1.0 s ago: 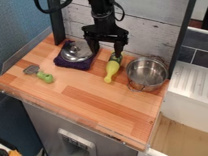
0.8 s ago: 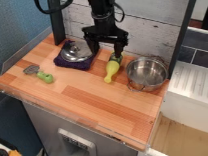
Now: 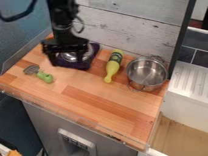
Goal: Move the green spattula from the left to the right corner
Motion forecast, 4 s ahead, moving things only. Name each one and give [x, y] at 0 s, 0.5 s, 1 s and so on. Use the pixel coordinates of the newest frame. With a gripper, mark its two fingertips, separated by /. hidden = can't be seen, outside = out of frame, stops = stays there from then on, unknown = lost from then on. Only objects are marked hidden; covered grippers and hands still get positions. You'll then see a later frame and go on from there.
green-handled spatula: [39, 74] [39, 74] [39, 74] [41, 74] [39, 65] [66, 62] [107, 85] [128, 106] [136, 117]
black robot gripper: [54, 65]/[80, 64] [37, 74]/[61, 70] [34, 83]/[58, 80] [37, 85]/[51, 82] [34, 76]/[48, 73] [61, 73]/[75, 71] [99, 96]/[115, 97] [118, 115]/[135, 119] [124, 124]/[143, 129]

